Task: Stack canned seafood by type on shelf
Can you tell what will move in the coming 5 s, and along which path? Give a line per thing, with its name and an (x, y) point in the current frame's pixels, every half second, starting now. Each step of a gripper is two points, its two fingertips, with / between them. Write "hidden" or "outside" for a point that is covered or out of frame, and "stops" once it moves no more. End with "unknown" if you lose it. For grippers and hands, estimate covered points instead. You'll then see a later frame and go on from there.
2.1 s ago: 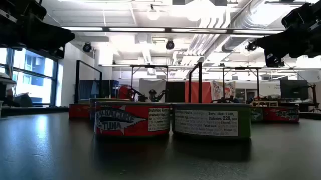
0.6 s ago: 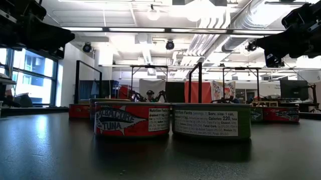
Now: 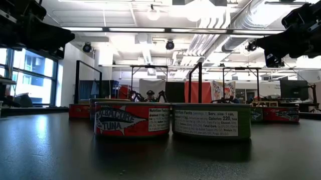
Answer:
blue seafood can: (110, 110) (110, 110) (110, 110) (110, 110) (114, 109) (123, 105) (131, 102) (135, 97) (140, 92) stops
left gripper: (74, 37)/(70, 32) (67, 19)/(64, 16) (83, 44)/(80, 40) (103, 74)/(104, 68) (115, 100)/(120, 94) (123, 98)/(125, 94) (130, 95)/(130, 92) (136, 90)/(135, 88) (141, 85)/(140, 83) (146, 83)/(143, 82) (147, 85)/(144, 84)

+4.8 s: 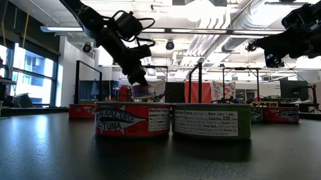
red tuna can: (85, 111) (85, 111) (85, 111) (85, 111) (85, 111) (85, 111) (85, 111) (88, 111) (100, 110) (114, 102) (122, 91)
left gripper: (147, 85)/(144, 84) (146, 85)/(143, 84) (145, 86)/(142, 84) (149, 58)/(147, 57) (134, 35)/(136, 32) (108, 64)/(111, 63) (94, 91)/(97, 89) (97, 106)/(100, 103) (103, 106)/(106, 102) (114, 96)/(117, 93) (121, 85)/(123, 82)

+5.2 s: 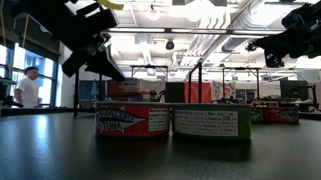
red tuna can: (123, 87) (118, 84) (110, 92) (107, 96) stops
left gripper: (122, 81)/(124, 78) (119, 80)/(122, 78) (113, 88)/(116, 87) (111, 90)/(114, 89) (116, 88)/(118, 87) (130, 83)/(131, 82) (154, 70)/(156, 68) (162, 76)/(164, 73) (162, 75)/(164, 72) stops

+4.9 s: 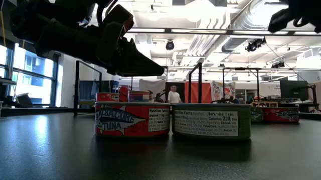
green tuna can: (245, 114) (245, 114) (245, 114) (245, 114) (245, 114) (244, 114) hidden (177, 104) (169, 96) (169, 92) (158, 65)
red tuna can: (132, 120) (132, 120) (132, 120) (132, 120) (132, 120) (132, 120) (132, 120) (134, 120) (153, 121) (158, 122) (158, 122)
green tuna can: (211, 122) (211, 122) (211, 122) (211, 122) (211, 122) (211, 122) (211, 122) (213, 122) (234, 123) (238, 123) (238, 123)
left gripper: (162, 74)/(164, 70) (162, 73)/(164, 69) (162, 73)/(164, 69) (156, 67)/(158, 63) (149, 60)/(151, 57) (143, 54)/(145, 51) (149, 65)/(151, 61) (164, 88)/(164, 76) (164, 103)/(160, 86) (170, 101)/(159, 85) (156, 64)/(151, 56)
right gripper: outside (242, 48)/(244, 46) (229, 75)/(228, 73) (234, 89)/(231, 86) (241, 101)/(238, 97) (246, 112)/(241, 106) (217, 107)/(214, 104) (173, 95)/(171, 92) (165, 84)/(163, 80) (166, 76)/(163, 73) (208, 68)/(198, 61)

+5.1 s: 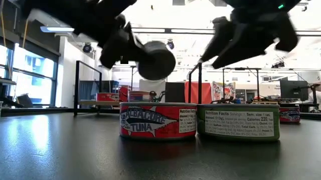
green tuna can: (156, 61) (163, 76) (170, 90) (172, 94) (172, 96) (172, 98) stops
left gripper: (154, 60)/(149, 52) (161, 76)/(158, 67) (168, 92)/(166, 83) (171, 94)/(169, 87) (173, 92)/(171, 87) (175, 90)/(173, 88) (175, 98)/(173, 96) (178, 97)/(175, 94) (175, 88)/(172, 86) (150, 75)/(148, 73) (143, 91)/(140, 90)
right gripper: (214, 67)/(202, 60) (224, 74)/(214, 67) (235, 82)/(226, 75) (235, 82)/(227, 75) (232, 80)/(225, 73) (229, 78)/(224, 71) (222, 78)/(218, 71) (221, 78)/(218, 71) (217, 77)/(214, 71) (200, 75)/(197, 72) (183, 80)/(181, 77)

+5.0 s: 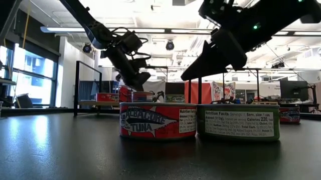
left gripper: (143, 91)/(140, 90) (143, 91)/(140, 90) (143, 91)/(140, 90) (135, 91)/(134, 90) (123, 92)/(124, 91) (111, 93)/(114, 92) (120, 83)/(122, 82) (129, 73)/(131, 71) (137, 71)/(139, 68) (130, 49)/(131, 46) (131, 37)/(133, 33)
right gripper: (183, 80)/(181, 77) (183, 81)/(181, 78) (183, 82)/(181, 79) (183, 82)/(181, 79) (183, 82)/(181, 79) (183, 82)/(181, 80) (219, 73)/(216, 71) (255, 64)/(252, 63) (279, 71)/(271, 69) (224, 76)/(219, 71) (184, 75)/(181, 71)

